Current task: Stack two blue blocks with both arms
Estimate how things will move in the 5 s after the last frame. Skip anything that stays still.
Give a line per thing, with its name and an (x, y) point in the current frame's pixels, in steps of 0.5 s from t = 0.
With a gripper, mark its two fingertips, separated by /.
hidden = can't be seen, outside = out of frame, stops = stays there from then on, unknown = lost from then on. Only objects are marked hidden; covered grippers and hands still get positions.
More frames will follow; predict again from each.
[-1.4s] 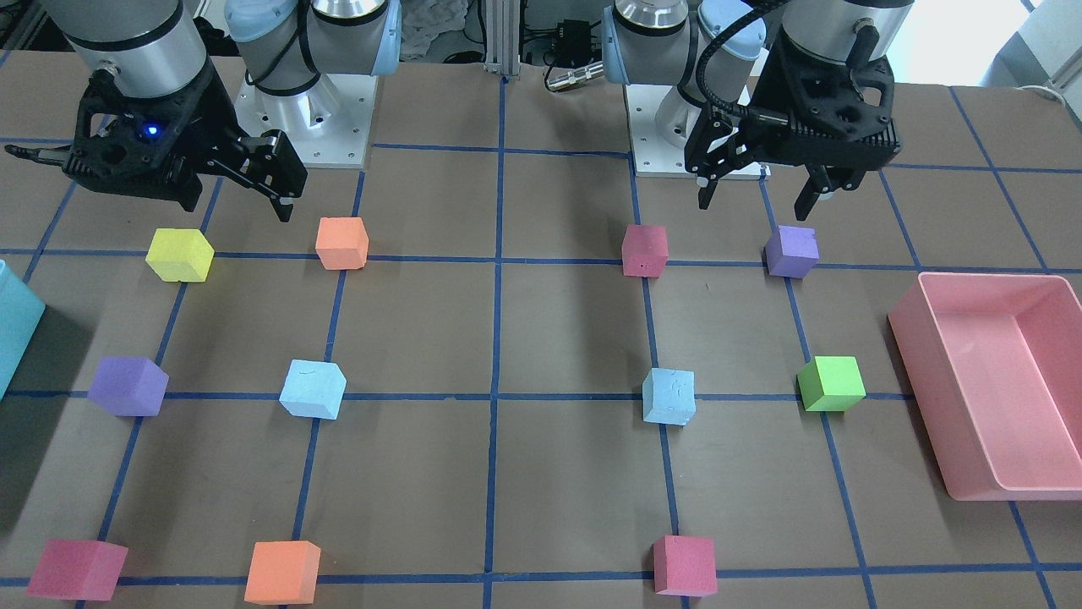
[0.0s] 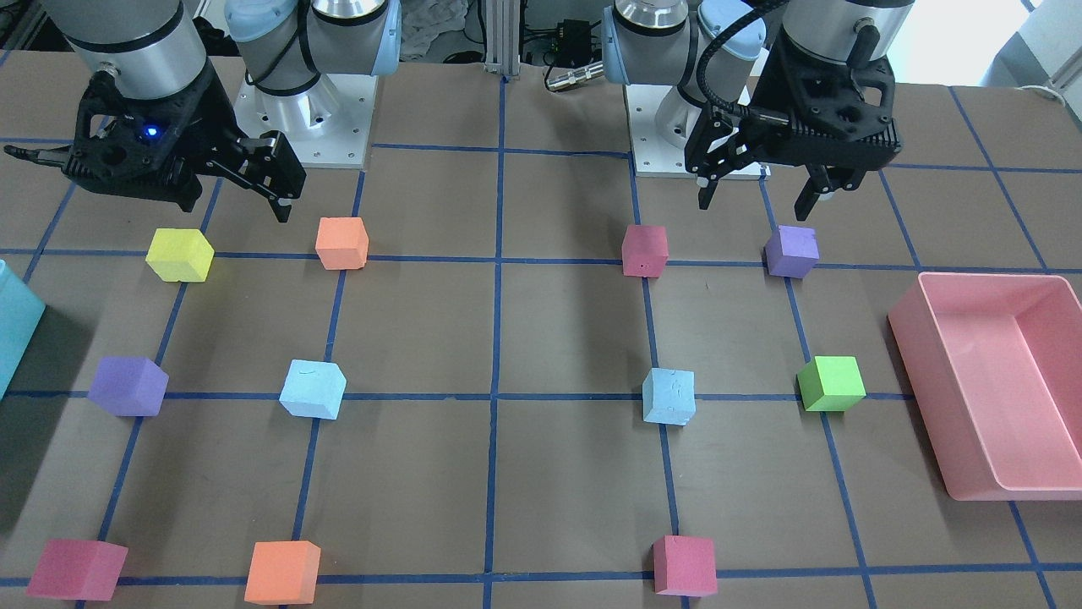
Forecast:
light blue block: (313, 389) (313, 389) (313, 390) (312, 394) (311, 398) (351, 418) (397, 428) (445, 436) (492, 443) stops
light blue block: (668, 396) (668, 396) (668, 396) (668, 396) (668, 396) (668, 396) (668, 396) (668, 396) (668, 396) (651, 399) (634, 402)
robot's left gripper: (791, 218)/(703, 208) (791, 217)/(703, 207) (788, 224)/(701, 215) (760, 292)/(682, 283) (727, 353)/(659, 344) (712, 390)/(649, 382) (710, 394)/(649, 388) (706, 396)/(647, 391) (693, 399)/(652, 395) (693, 402)/(657, 399) (678, 404)/(643, 401)
robot's right gripper: (289, 233)/(203, 223) (307, 353)/(230, 345) (331, 391)/(264, 384) (341, 394)/(278, 387) (326, 408)/(286, 403) (360, 425)/(315, 423) (466, 453)/(424, 452) (508, 453)/(470, 451) (510, 448)/(472, 446) (518, 451)/(464, 449) (490, 456)/(419, 450)

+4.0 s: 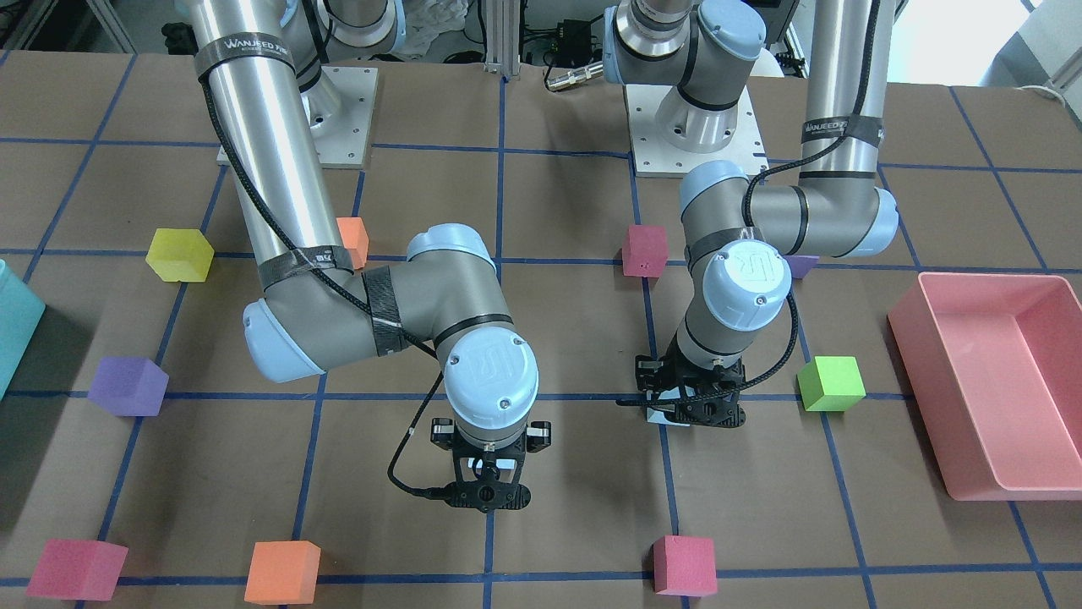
light blue block: (668, 396) (651, 399) (634, 402) (601, 408) (547, 417) (500, 425) stops
robot's left gripper: (693, 399)/(652, 395) (693, 402)/(657, 399) (678, 404)/(643, 401) (620, 401)/(585, 402) (558, 414)/(521, 417) (529, 430)/(492, 432) (514, 428)/(478, 430) (511, 428)/(476, 429) (510, 429)/(475, 430) (520, 428)/(470, 430) (533, 422)/(462, 427)
robot's right gripper: (510, 448)/(472, 446) (518, 451)/(464, 449) (490, 456)/(419, 450) (377, 404)/(296, 392) (295, 288)/(214, 273) (285, 255)/(204, 240) (285, 236)/(202, 225) (288, 223)/(206, 213) stops

